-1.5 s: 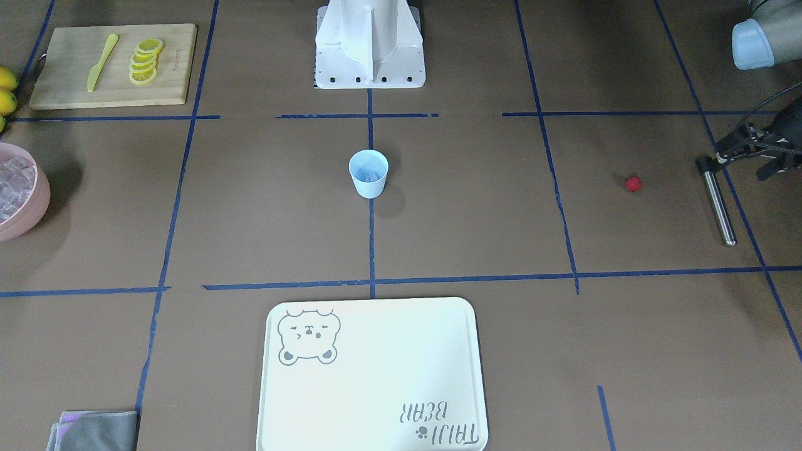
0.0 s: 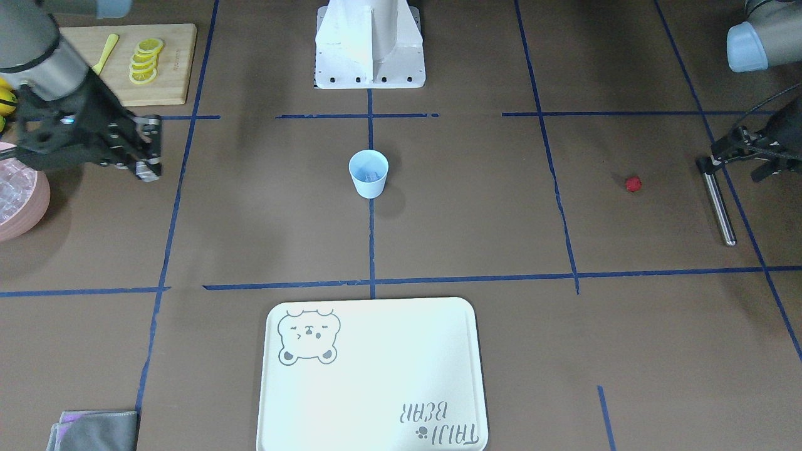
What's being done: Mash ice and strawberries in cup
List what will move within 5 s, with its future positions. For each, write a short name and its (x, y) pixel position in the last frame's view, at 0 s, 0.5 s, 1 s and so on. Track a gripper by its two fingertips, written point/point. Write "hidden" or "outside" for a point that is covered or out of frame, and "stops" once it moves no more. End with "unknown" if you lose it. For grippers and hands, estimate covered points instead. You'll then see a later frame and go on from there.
clear ice cube: (148, 170) (236, 165) (323, 159) (368, 157) (364, 159) (368, 170) stops
robot's left gripper: (751, 177)/(708, 170) (743, 179)/(701, 172) (740, 180)/(698, 173) (740, 182)/(698, 175) (740, 183)/(697, 176) (739, 184)/(697, 177) (737, 185)/(694, 177) (731, 189)/(687, 184) (698, 194)/(656, 191) (667, 196)/(629, 195) (660, 188)/(622, 187)
robot's right gripper: (161, 171)/(147, 174) (317, 159)/(305, 160) (368, 158)/(357, 158) (379, 159)/(368, 159) (387, 158)/(361, 158) (393, 156)/(355, 156) (397, 152)/(354, 153) (385, 147)/(335, 149) (312, 145)/(258, 146) (199, 156)/(138, 160) (130, 164)/(65, 168)

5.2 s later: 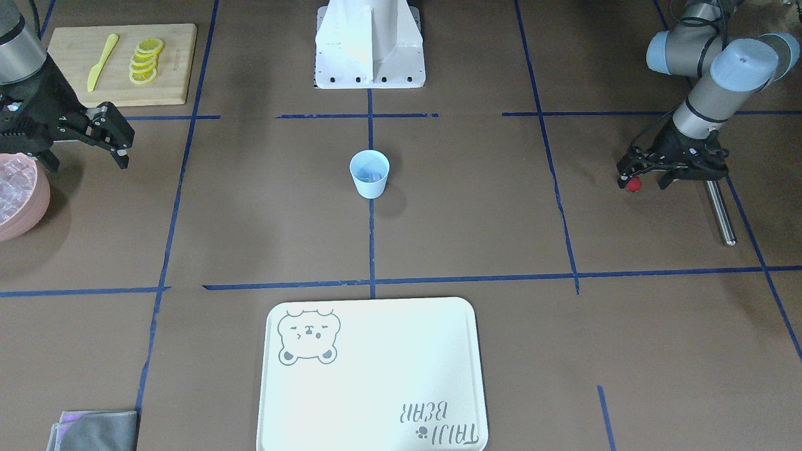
red strawberry: (633, 184) (633, 184) (633, 184) (633, 184) (633, 184) (633, 184) (633, 184) (633, 184) (633, 184) (635, 179) (610, 172)
robot's left gripper: (657, 186)/(620, 185) (651, 185)/(615, 184) (647, 186)/(616, 185) (642, 185)/(613, 184) (641, 184)/(617, 183) (641, 183)/(619, 183) (640, 183)/(619, 183) (640, 184)/(619, 183) (638, 184)/(621, 183) (638, 182)/(625, 181) (631, 169)/(617, 168)

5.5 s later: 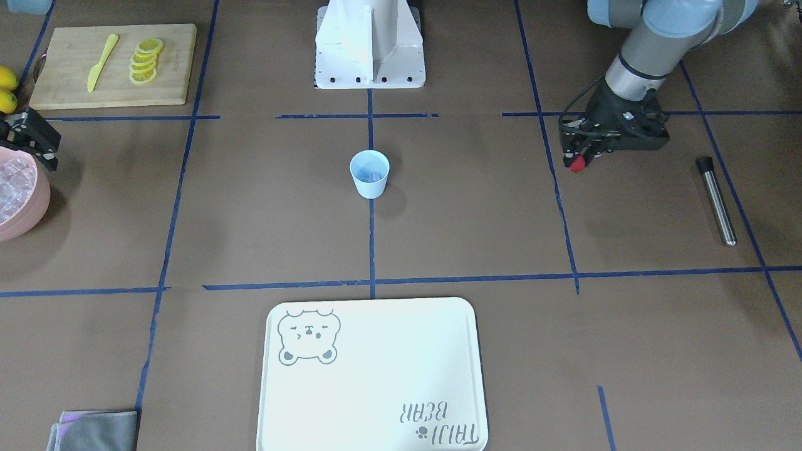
red strawberry: (576, 164) (510, 164) (444, 163) (378, 163) (371, 162) (370, 160) (368, 161) (366, 176) stops
robot's left gripper: (580, 163)/(565, 163) (469, 143)/(454, 143) (403, 144)/(387, 144) (377, 162)/(361, 162) (372, 160)/(357, 161) (371, 157)/(356, 157) (373, 158)/(357, 158) (387, 156)/(348, 156) (418, 164)/(373, 164) (486, 170)/(440, 168) (572, 175)/(526, 172)
robot's right gripper: (52, 167)/outside outside outside outside outside outside outside outside outside outside outside

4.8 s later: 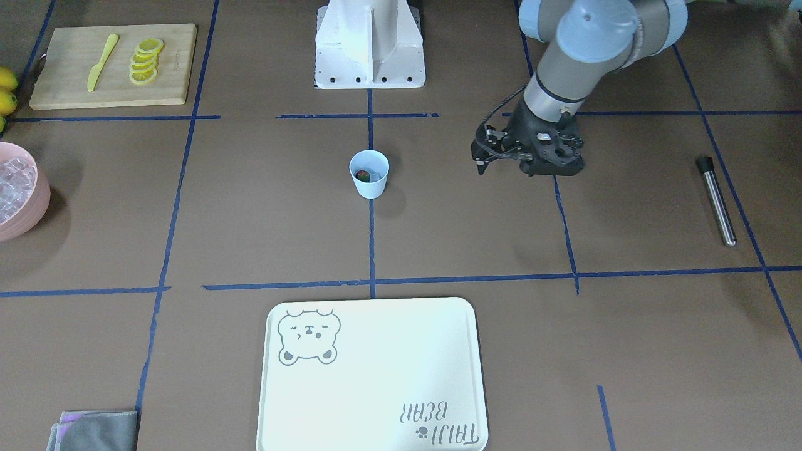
robot's left gripper: (528, 173)/(481, 171) (627, 178)/(581, 173) (711, 178)/(663, 173) (740, 201)/(695, 197) (749, 203)/(706, 201) (749, 209)/(708, 208) (748, 220)/(708, 221) stops

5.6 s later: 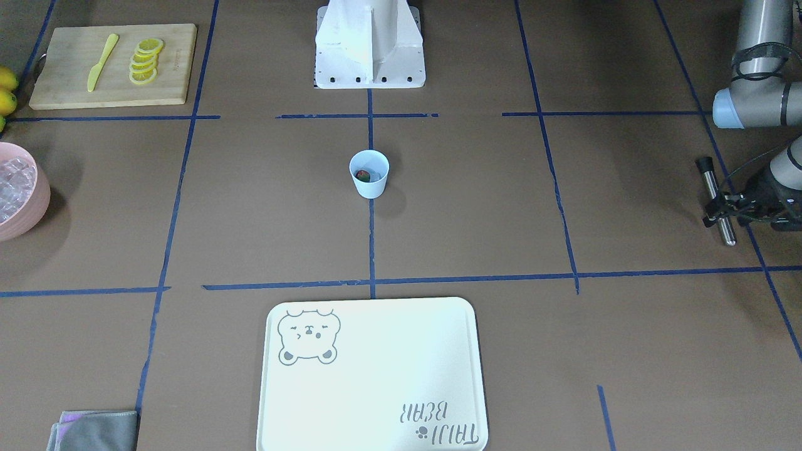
steel muddler with black tip: (717, 200) (715, 200) (713, 199) (710, 202) (705, 209) (701, 215) (660, 213) (567, 198) (493, 182) (420, 166) (394, 157)
robot's left gripper: (739, 222)/(705, 222) (730, 223)/(709, 224) (724, 224)/(713, 224) (731, 222)/(719, 221) (758, 227)/(743, 223) (759, 251)/(739, 243) (680, 240)/(661, 229) (580, 210)/(563, 197) (471, 186)/(459, 171) (410, 170)/(399, 156) (400, 153)/(390, 138)

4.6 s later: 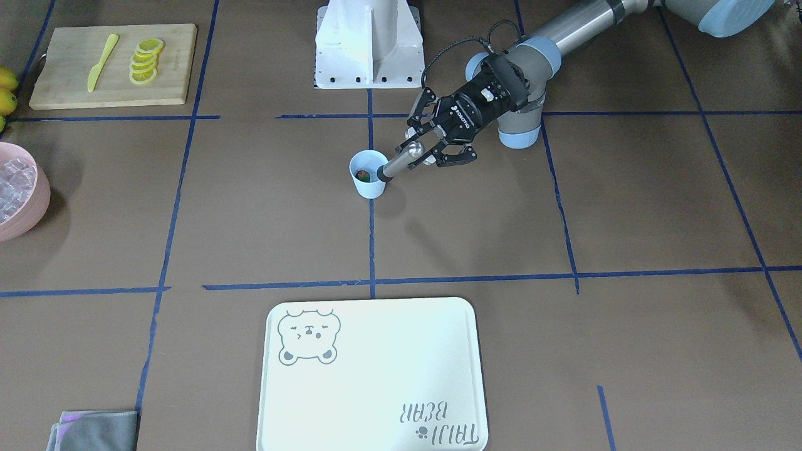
steel muddler with black tip: (400, 162) (392, 155) (384, 148) (377, 143) (374, 144) (371, 145) (369, 146) (370, 152) (371, 157) (373, 162) (375, 164)
robot's left gripper: (407, 166)/(396, 151) (397, 152)/(386, 138) (384, 147)/(373, 133) (378, 144)/(367, 131) (372, 143)/(362, 130) (367, 145)/(357, 131) (370, 149)/(359, 136) (372, 156)/(362, 143) (376, 163)/(365, 150) stops

